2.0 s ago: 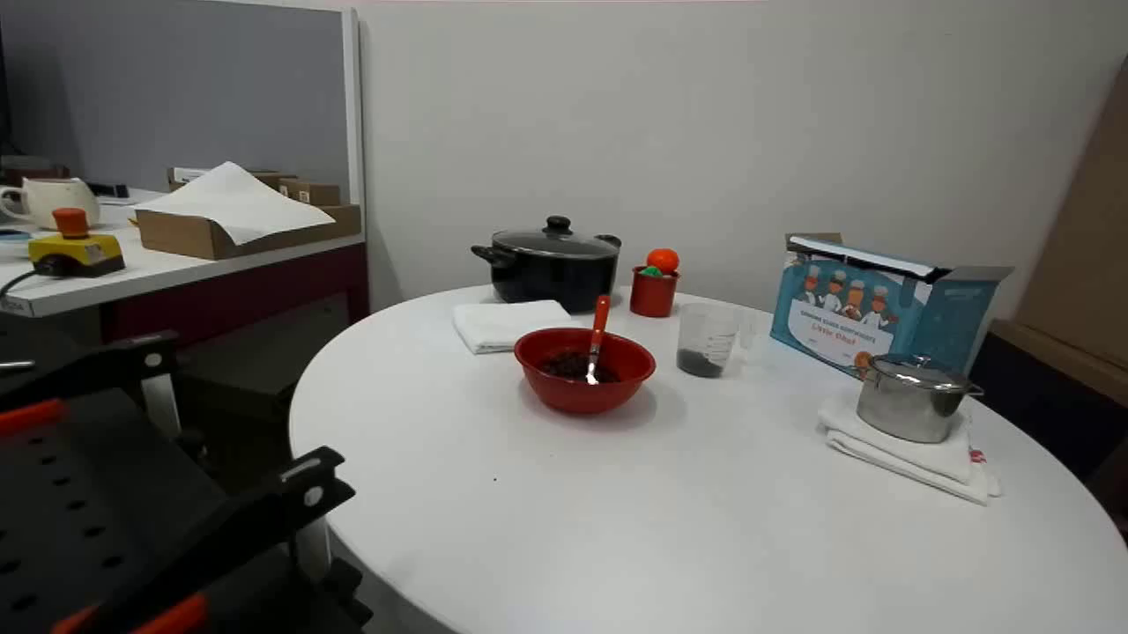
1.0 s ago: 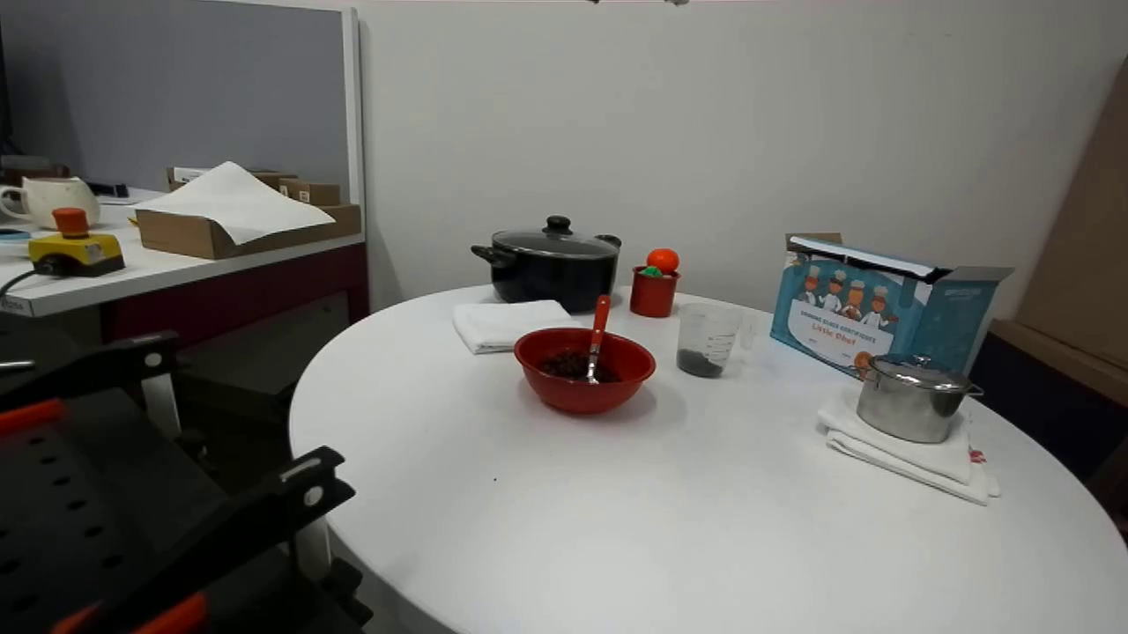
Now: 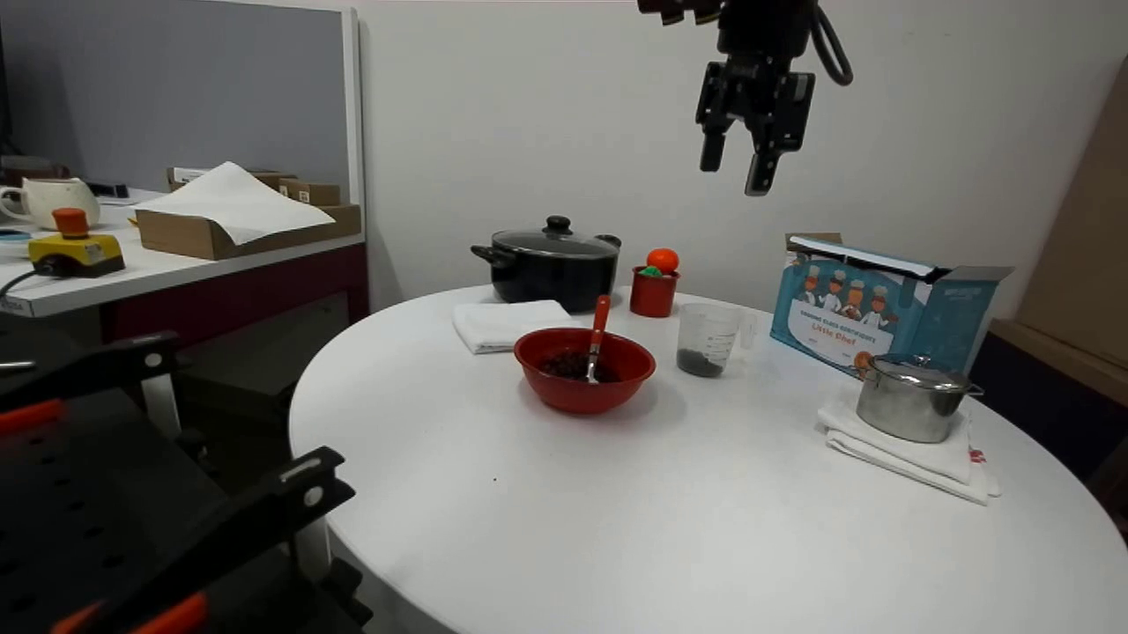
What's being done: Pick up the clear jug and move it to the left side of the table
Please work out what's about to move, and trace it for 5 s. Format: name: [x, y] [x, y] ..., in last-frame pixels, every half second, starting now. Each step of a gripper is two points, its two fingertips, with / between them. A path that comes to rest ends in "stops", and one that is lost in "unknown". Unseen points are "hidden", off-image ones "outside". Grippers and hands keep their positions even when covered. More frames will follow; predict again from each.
gripper: [754, 195]/[710, 173] [741, 267]/[710, 242] [728, 310]/[703, 284] [732, 347]/[707, 321] [736, 339]/[722, 328] [678, 287]/[676, 286] [682, 267]/[662, 255] [724, 267]/[682, 244] [744, 302]/[708, 275] [753, 319]/[724, 290] [731, 369]/[706, 339]

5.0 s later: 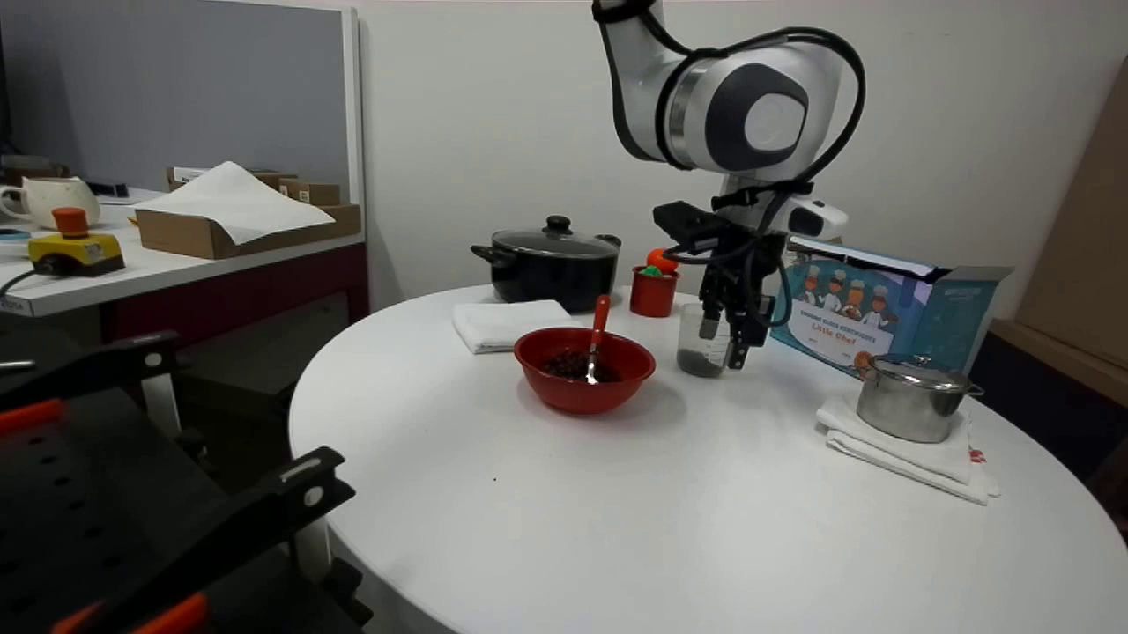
clear plastic measuring jug: [710, 340] [703, 339] [694, 305] [709, 230] [724, 155] [751, 41] [648, 1] [515, 7] [473, 26] [402, 83] [432, 174]
gripper: [731, 369]/[706, 339] [697, 376]/[689, 363] [702, 333]/[700, 331] [704, 300]/[701, 298] [756, 196]/[750, 195] outside/[836, 1] outside outside [537, 36]/[529, 33] [464, 143]/[455, 141] [485, 211]/[478, 210]

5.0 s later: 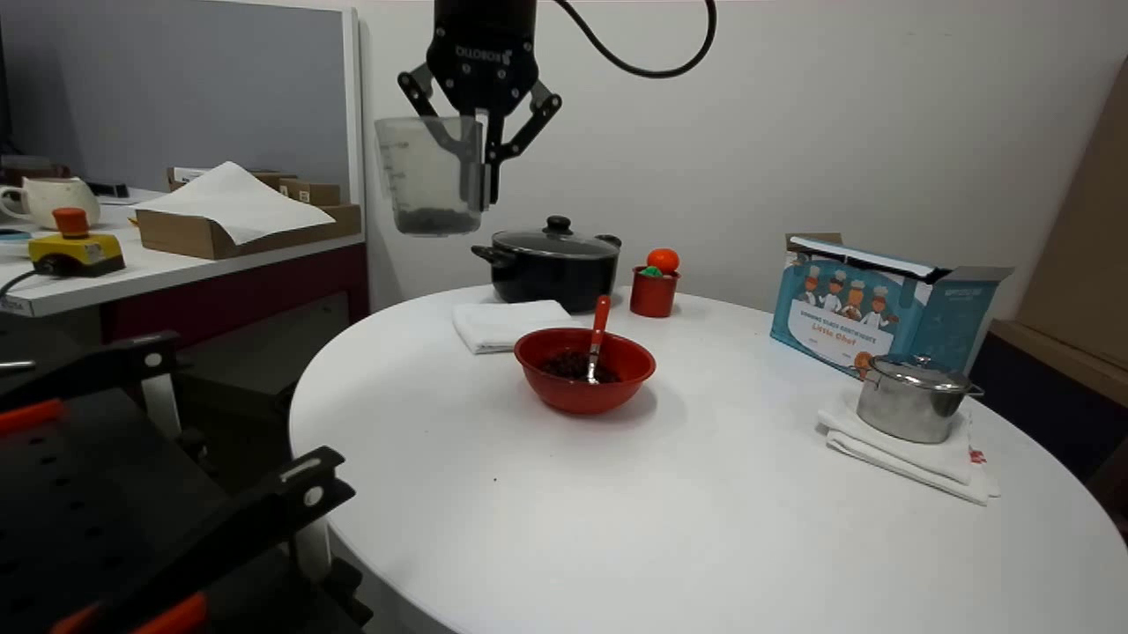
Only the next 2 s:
clear plastic measuring jug: [432, 174] [417, 272] [410, 335] [413, 381] [414, 389]
gripper: [485, 211]/[478, 210] [466, 295]/[460, 294] [450, 365]/[443, 364] [449, 416]/[443, 414] [468, 407]/[426, 389]

